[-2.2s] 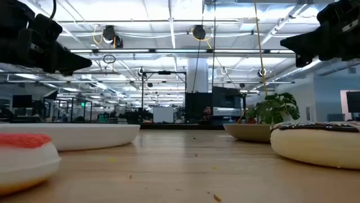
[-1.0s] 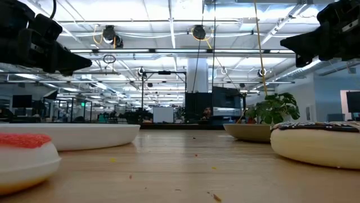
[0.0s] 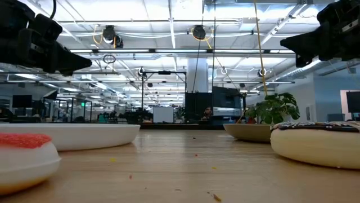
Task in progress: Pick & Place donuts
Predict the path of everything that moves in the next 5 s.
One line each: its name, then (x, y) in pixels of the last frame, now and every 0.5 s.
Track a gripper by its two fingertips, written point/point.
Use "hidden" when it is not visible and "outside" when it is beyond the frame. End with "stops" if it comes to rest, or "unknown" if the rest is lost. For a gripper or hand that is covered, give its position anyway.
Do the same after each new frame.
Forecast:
robot's left gripper: (92, 63)/(91, 63) (92, 63)/(91, 63) (92, 63)/(91, 63) (92, 63)/(91, 63) (92, 63)/(91, 63) (92, 61)/(91, 61) (92, 46)/(91, 43) (94, 5)/(93, 2) (45, 7)/(44, 4) outside outside
robot's right gripper: (284, 45)/(284, 45) (284, 45)/(284, 45) (284, 45)/(284, 45) (284, 45)/(284, 45) (284, 45)/(284, 45) (284, 45)/(284, 45) (284, 45)/(284, 45) (283, 47)/(283, 47) (283, 49)/(283, 49) (283, 41)/(283, 41) (283, 36)/(283, 36)

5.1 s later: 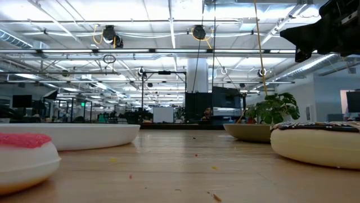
blue frosted donut: hidden hidden hidden hidden hidden hidden hidden (39, 24) (74, 75) (102, 118) (100, 129)
robot's left gripper: outside outside outside outside outside outside outside (60, 40)/(54, 33) (114, 97)/(109, 96) (100, 129)/(93, 130) (98, 134)/(85, 138)

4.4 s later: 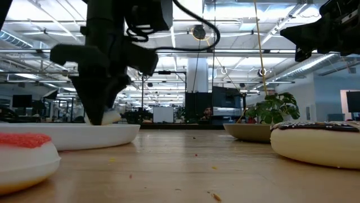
blue frosted donut: (103, 116) (100, 127) stops
robot's left gripper: (101, 124)/(94, 126) (97, 135)/(86, 138) (101, 104)/(84, 105) (66, 33)/(49, 21) outside outside outside outside outside outside outside

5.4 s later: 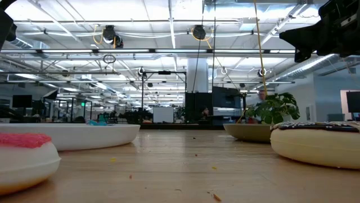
white frosted donut: hidden hidden (20, 16) (41, 26) (56, 54) (59, 89) (61, 123) (61, 130) stops
robot's left gripper: outside outside (0, 54)/outside (81, 22)/(66, 7) (68, 86)/(60, 79) (76, 116)/(67, 115) (70, 136)/(59, 139) (70, 135)/(55, 140) (93, 95)/(81, 93) (89, 32)/(83, 20) outside

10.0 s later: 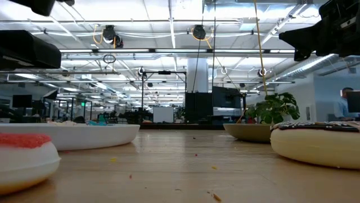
brown frosted donut: hidden (1, 3) (10, 39) (18, 74) (26, 109) (34, 115) hidden hidden hidden hidden hidden
robot's left gripper: outside outside outside (54, 72)/(38, 67) (42, 119)/(22, 119) (49, 123)/(28, 124) (52, 129)/(23, 134) (100, 47)/(82, 26) outside outside outside

